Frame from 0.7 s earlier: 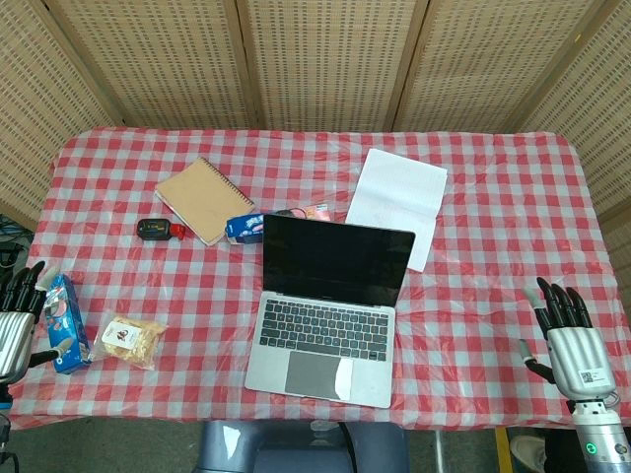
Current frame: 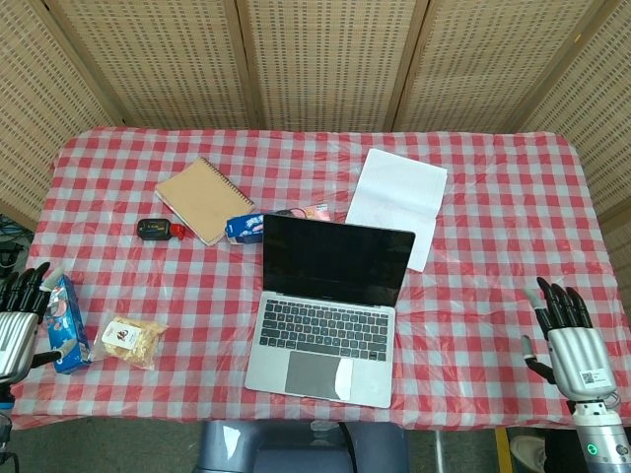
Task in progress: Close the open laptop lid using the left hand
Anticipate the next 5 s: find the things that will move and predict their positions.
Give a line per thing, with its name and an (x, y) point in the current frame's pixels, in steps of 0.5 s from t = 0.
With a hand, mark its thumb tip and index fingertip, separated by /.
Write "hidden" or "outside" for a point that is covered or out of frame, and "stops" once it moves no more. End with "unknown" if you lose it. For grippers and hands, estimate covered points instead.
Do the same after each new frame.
silver laptop: (329, 309) (329, 309) (329, 309) (329, 309) (329, 309) (329, 309) (329, 309) (329, 310) (329, 313) (329, 319) (329, 330)
left robot hand: (75, 340)/(62, 268) (81, 341)/(71, 269) (91, 319)/(91, 258) (118, 275)/(142, 225) (173, 235)/(208, 197) (238, 207)/(271, 182) (291, 203)/(319, 190) (328, 218)/(351, 211) (339, 223)/(351, 231) (342, 229)/(353, 242) (343, 243)/(354, 261)
right robot hand: (525, 336)/(525, 290) (523, 335)/(522, 289) (525, 331)/(524, 286) (529, 327)/(528, 281) (534, 325)/(534, 279) (541, 323)/(542, 277) (548, 321)/(550, 274) (553, 319)/(556, 272) (552, 320)/(554, 274) stops

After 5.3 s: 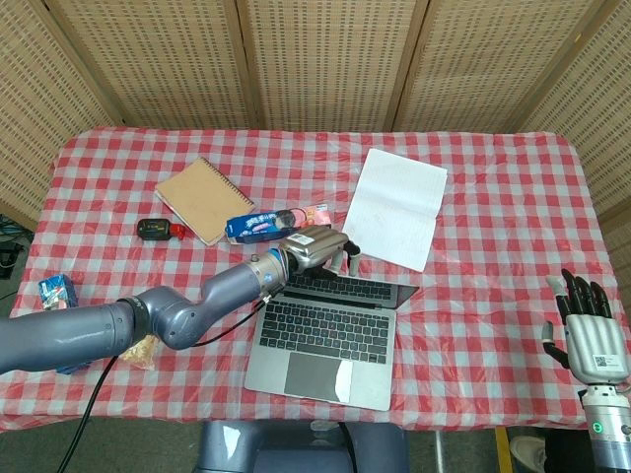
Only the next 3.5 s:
silver laptop: (328, 338) (326, 347) (325, 350) stops
left robot hand: (340, 255)/(353, 276) (329, 279)/(342, 300) (314, 312)/(326, 335) (299, 336)/(309, 361) (298, 346)/(305, 371) (297, 357)/(304, 381) (295, 351)/(309, 359) (296, 330)/(330, 288)

